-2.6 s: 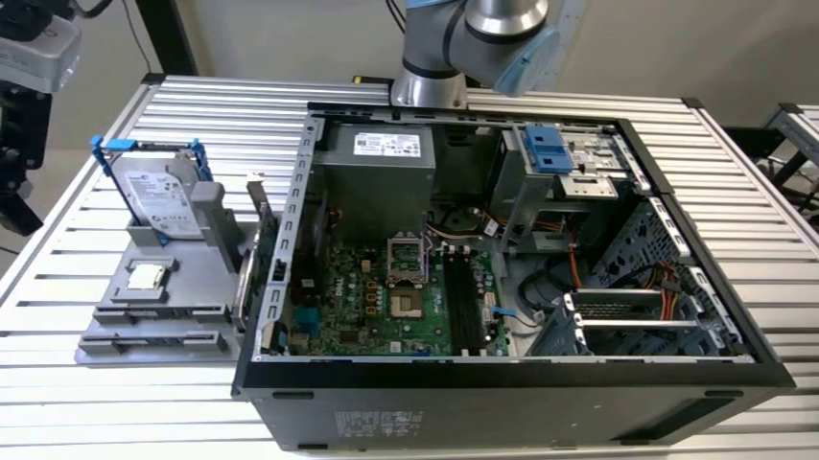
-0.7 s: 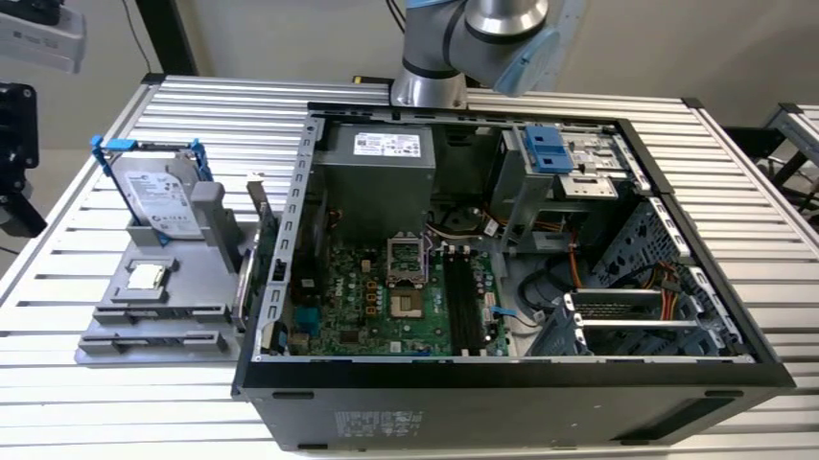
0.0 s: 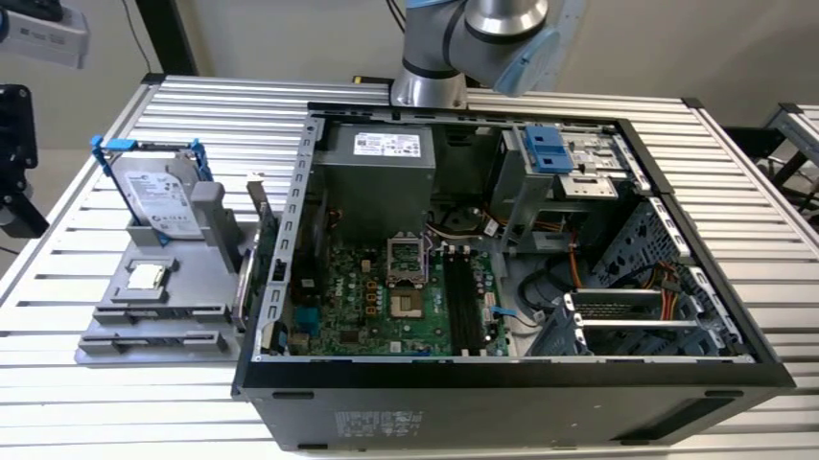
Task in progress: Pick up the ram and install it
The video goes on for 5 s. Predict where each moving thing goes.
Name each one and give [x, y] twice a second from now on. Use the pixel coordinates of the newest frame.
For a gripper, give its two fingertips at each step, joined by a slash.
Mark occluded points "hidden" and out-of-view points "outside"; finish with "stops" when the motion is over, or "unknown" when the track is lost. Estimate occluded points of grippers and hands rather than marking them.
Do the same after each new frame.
gripper: [32, 228]/[32, 228] [33, 229]/[33, 229] [34, 230]/[34, 230] [35, 230]/[35, 230] [35, 230]/[35, 230] [50, 180]/outside [50, 180]/outside [50, 180]/outside [50, 180]/outside [54, 179]/outside [58, 179]/[4, 264]

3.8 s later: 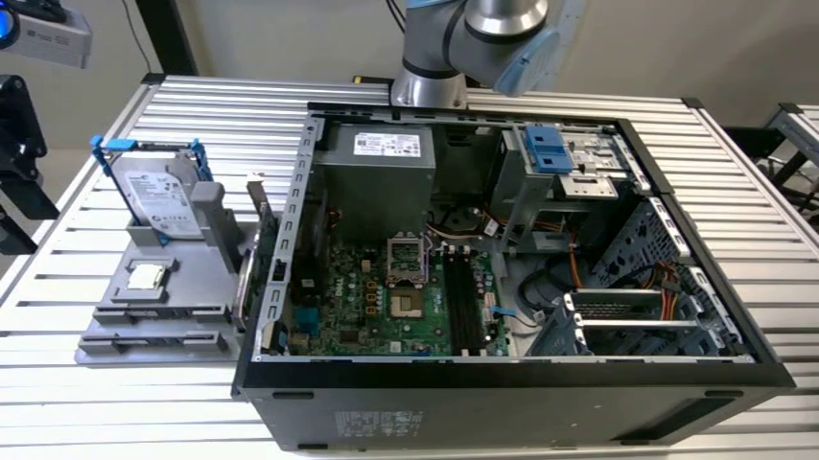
gripper: [50, 180]/outside [51, 180]/outside [57, 177]/[2, 262] [60, 181]/[6, 266] [62, 184]/[9, 268] [65, 188]/[13, 272] [67, 191]/[16, 275] [69, 194]/[20, 278] [72, 197]/[23, 281] [74, 201]/[26, 284] [76, 204]/[29, 287]

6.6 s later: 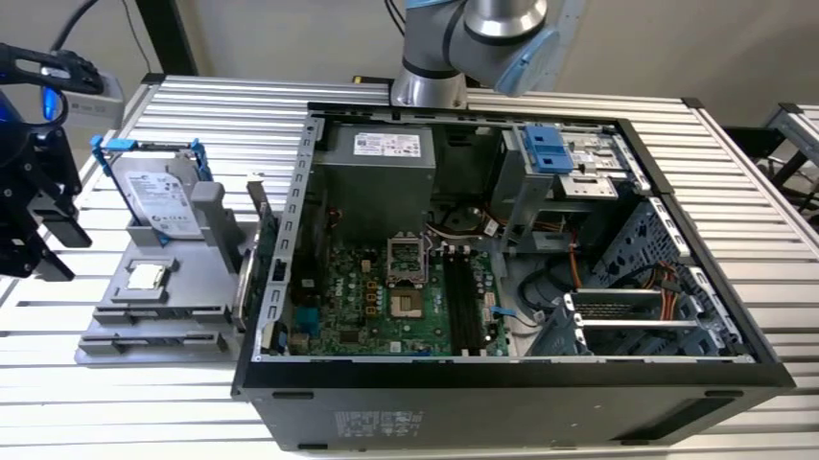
gripper: [82, 212]/[37, 294] [83, 212]/[38, 294] [85, 215]/[41, 297] [87, 218]/[44, 300] [89, 221]/[47, 303] [92, 225]/[50, 306] [95, 229]/[54, 309] [98, 233]/[58, 314] [101, 238]/[63, 318] [104, 242]/[66, 321] [106, 245]/[69, 324]

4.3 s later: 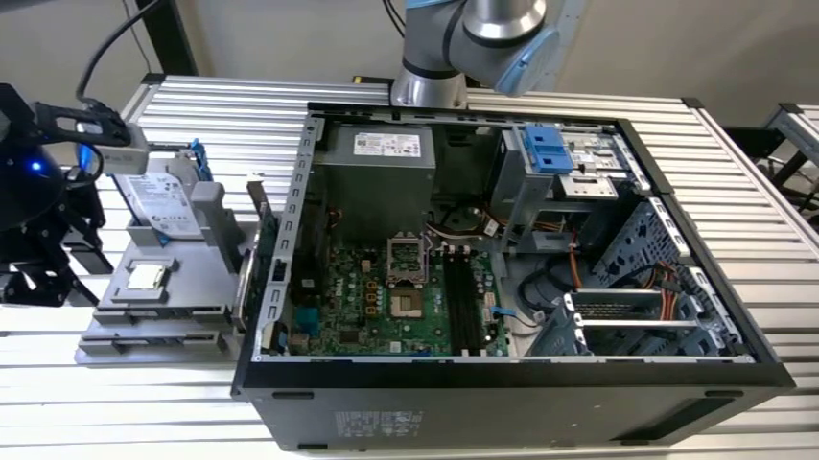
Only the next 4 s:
gripper: [103, 240]/[65, 320] [105, 243]/[68, 322] [108, 247]/[71, 325] [110, 250]/[74, 328] [112, 253]/[76, 331] [114, 255]/[79, 333] [116, 259]/[82, 336] [118, 261]/[85, 338] [120, 264]/[87, 341]

